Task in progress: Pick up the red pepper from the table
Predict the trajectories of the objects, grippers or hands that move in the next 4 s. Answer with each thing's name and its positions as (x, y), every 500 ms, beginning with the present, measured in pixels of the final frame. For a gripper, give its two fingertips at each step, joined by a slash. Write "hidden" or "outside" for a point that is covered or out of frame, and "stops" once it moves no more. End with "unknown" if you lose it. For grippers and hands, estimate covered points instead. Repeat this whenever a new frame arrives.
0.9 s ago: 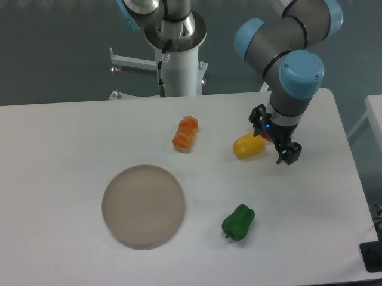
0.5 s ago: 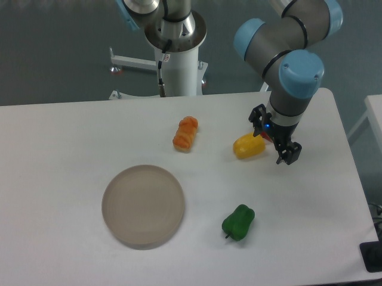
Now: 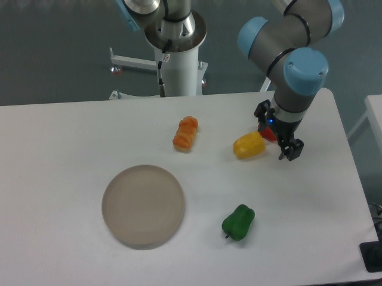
red pepper: (272, 129) (272, 129) (272, 129) (272, 129) (272, 129) (278, 127) (284, 129) (281, 137) (269, 145)
gripper: (280, 159)/(260, 133) (293, 136)/(282, 108) (284, 135)/(279, 109) (278, 137)/(273, 111) (273, 139)/(271, 113) (276, 135)/(274, 124) (289, 132)/(286, 121) (288, 143)/(280, 132) (272, 154)/(263, 144)

